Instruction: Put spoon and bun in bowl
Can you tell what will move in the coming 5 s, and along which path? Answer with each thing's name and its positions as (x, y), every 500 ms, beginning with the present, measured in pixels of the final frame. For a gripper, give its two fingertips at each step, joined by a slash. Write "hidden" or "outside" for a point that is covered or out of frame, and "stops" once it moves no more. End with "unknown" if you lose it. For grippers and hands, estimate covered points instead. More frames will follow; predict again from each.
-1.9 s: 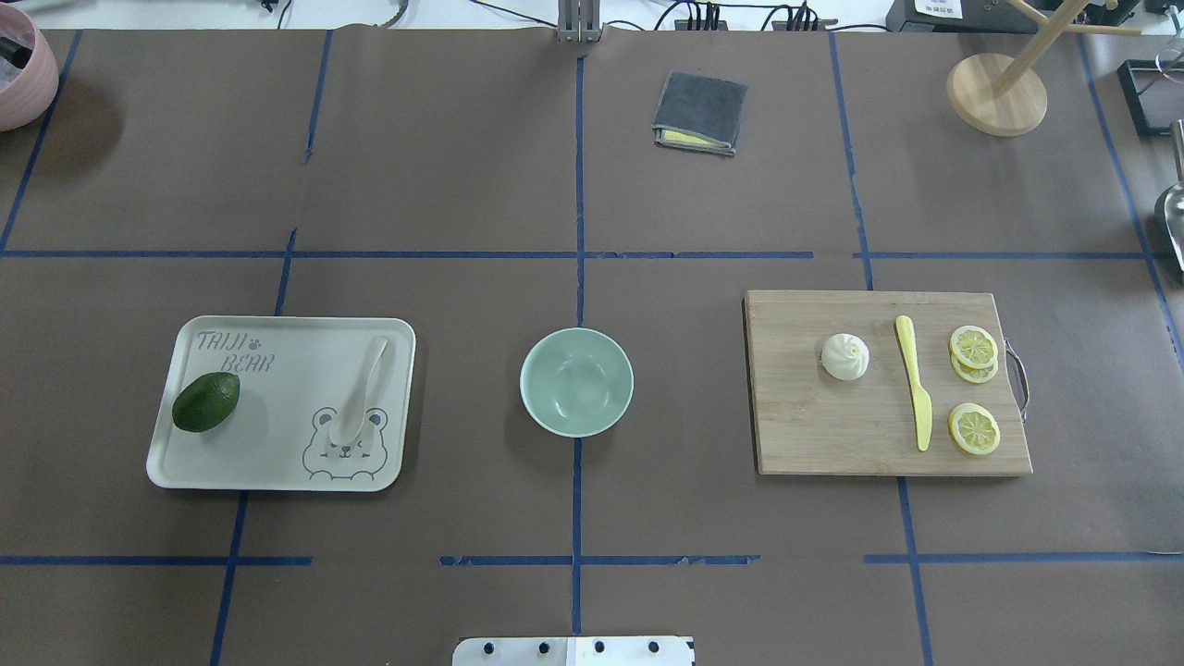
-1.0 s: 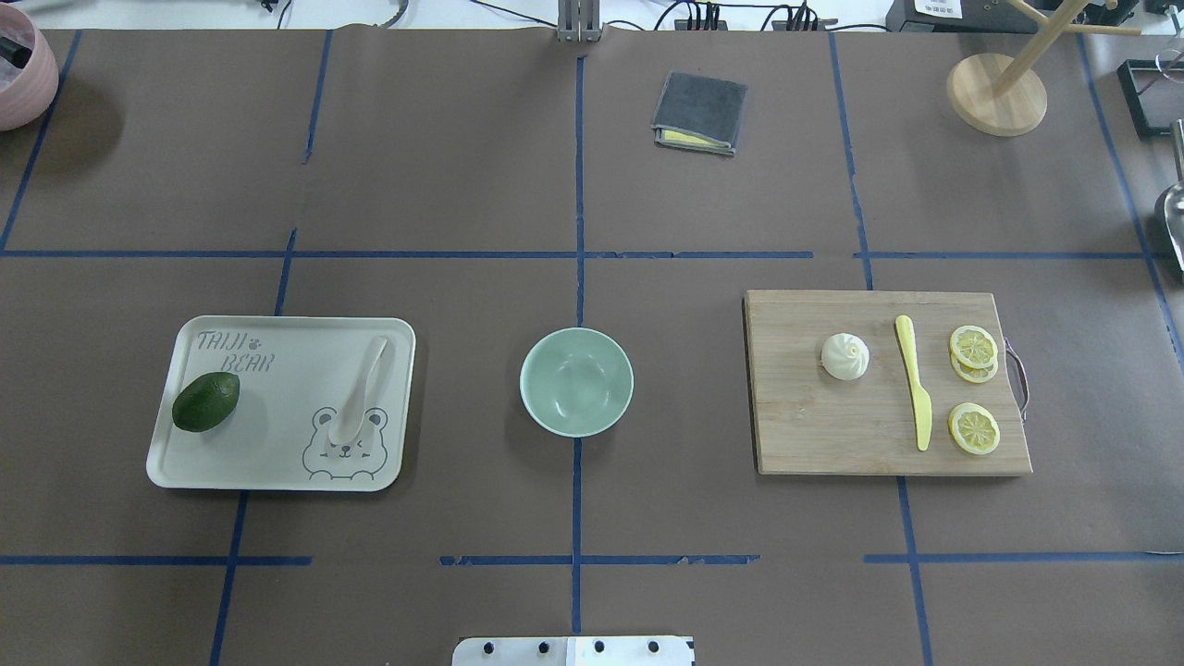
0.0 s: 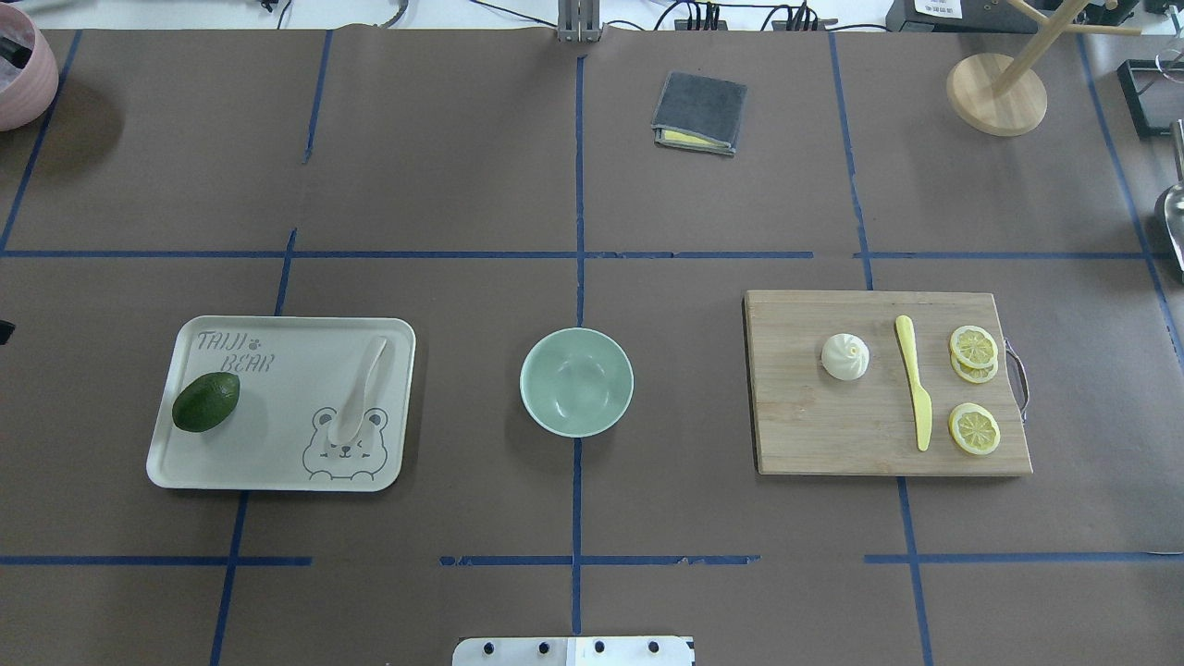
white soup spoon: (357, 396) (357, 396) (357, 396) (357, 396) (357, 396) (357, 396) (357, 396) (356, 396) (367, 393) (481, 381) (564, 368)
robot's left gripper: outside (137, 334)/(183, 358) (253, 346)/(305, 370) (297, 342)/(354, 365) (330, 362)/(387, 386) (338, 362)/(390, 384) (351, 367)/(384, 381) (363, 372)/(374, 377) (378, 368)/(389, 371) (495, 350)/(507, 350) (555, 339)/(567, 335)

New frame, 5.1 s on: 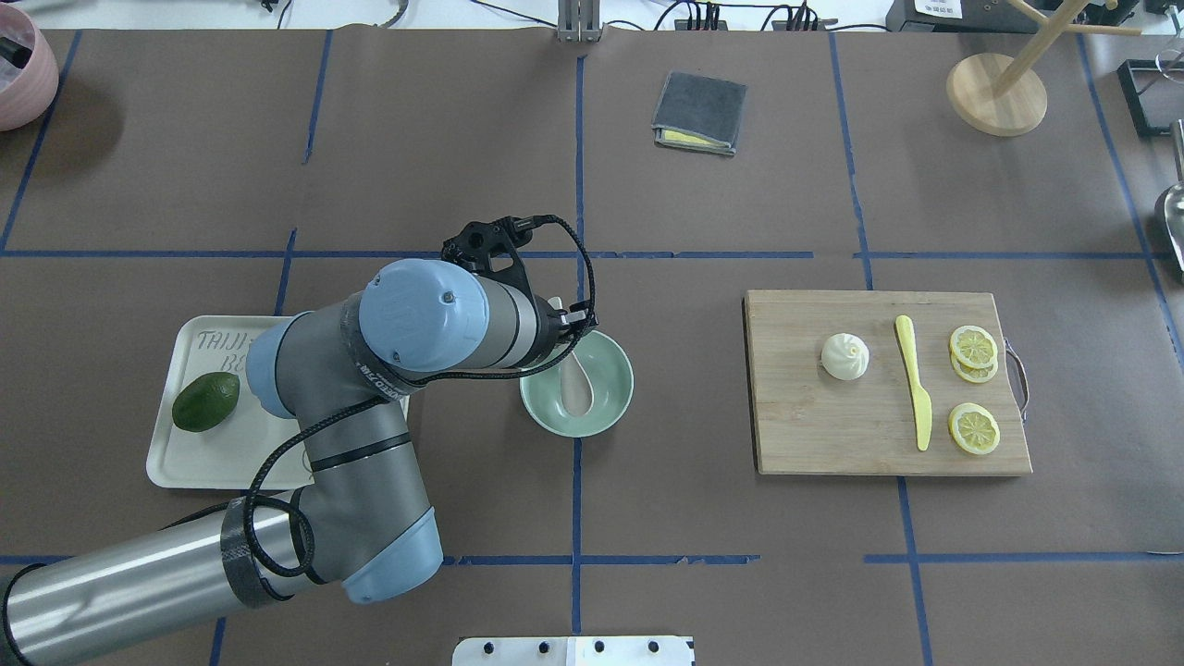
white steamed bun: (845, 357) (845, 357) (845, 357) (845, 357) (845, 357) (845, 357) (845, 357) (845, 357) (845, 357) (842, 355) (777, 327)
robot's left gripper: (556, 338)/(568, 334) (542, 344)/(567, 335) (491, 342)/(539, 336) (355, 315)/(403, 323) (275, 294)/(324, 303) (269, 292)/(319, 300) stops
robot's right gripper: outside outside outside (1026, 324)/(1085, 328) (849, 337)/(909, 341) (820, 343)/(883, 345) (824, 359)/(886, 359) (822, 364)/(881, 364) (821, 366)/(870, 365) (824, 363)/(856, 363) (770, 338)/(800, 338)

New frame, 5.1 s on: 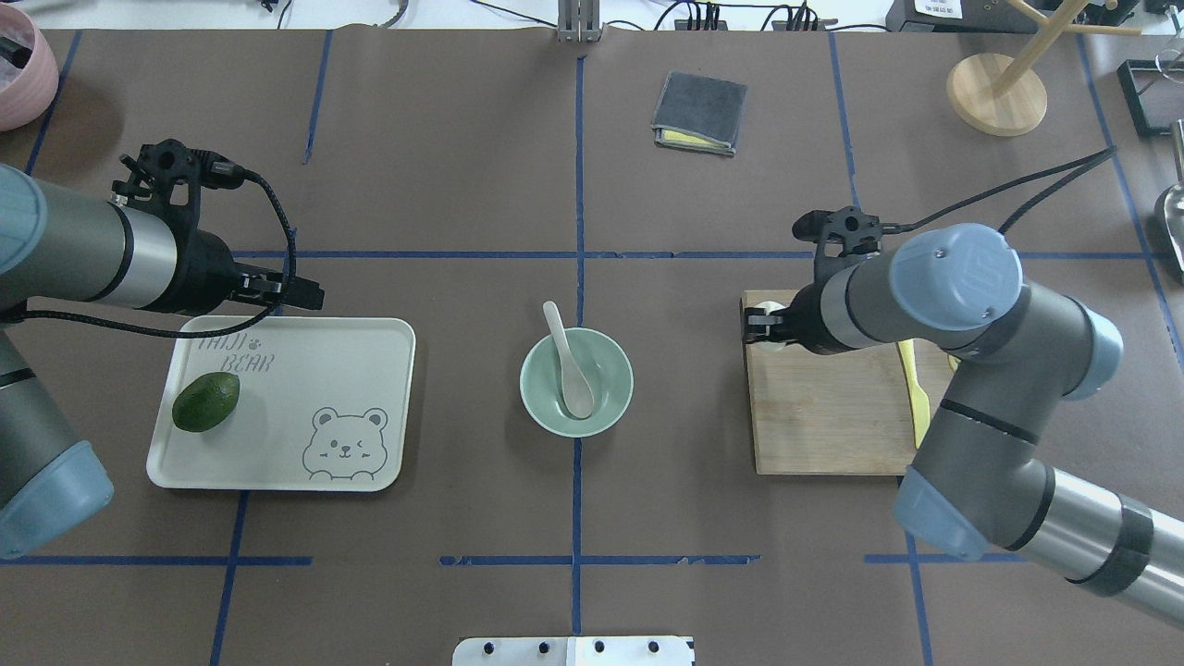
white steamed bun: (770, 324) (634, 369) (604, 378) (591, 384) (593, 393) stops
robot's left gripper: (265, 291)/(319, 300) (257, 294)/(312, 303) (256, 295)/(311, 304) (256, 295)/(311, 303) (255, 296)/(310, 304) (237, 303)/(290, 315) (97, 267)/(151, 294) outside outside outside outside
robot's right gripper: (756, 338)/(786, 339) (613, 377)/(644, 383) (579, 387)/(612, 396) (569, 385)/(608, 395) (557, 380)/(624, 398) (623, 368)/(689, 385) (806, 356)/(873, 364) (1006, 331)/(1075, 326) outside outside outside

